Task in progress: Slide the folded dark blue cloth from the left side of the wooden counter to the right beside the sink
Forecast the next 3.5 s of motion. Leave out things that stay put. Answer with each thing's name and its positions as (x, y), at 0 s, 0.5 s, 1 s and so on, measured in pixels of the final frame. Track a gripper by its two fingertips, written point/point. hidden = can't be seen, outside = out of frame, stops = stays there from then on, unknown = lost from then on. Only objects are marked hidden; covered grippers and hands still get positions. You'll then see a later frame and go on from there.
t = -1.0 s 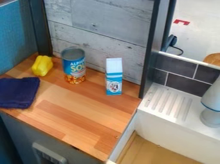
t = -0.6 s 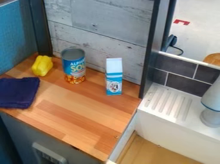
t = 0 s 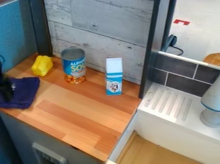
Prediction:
folded dark blue cloth: (15, 93) (15, 93) (15, 93) (16, 92) (40, 99) (71, 107) (87, 116) (97, 122)
black robot gripper: (0, 97)/(8, 102) (0, 91)/(10, 95) (0, 90)/(12, 94) (0, 94)/(15, 97) (22, 101)/(40, 106) (52, 107)/(70, 115) (68, 113)/(86, 124) (78, 118)/(96, 130)

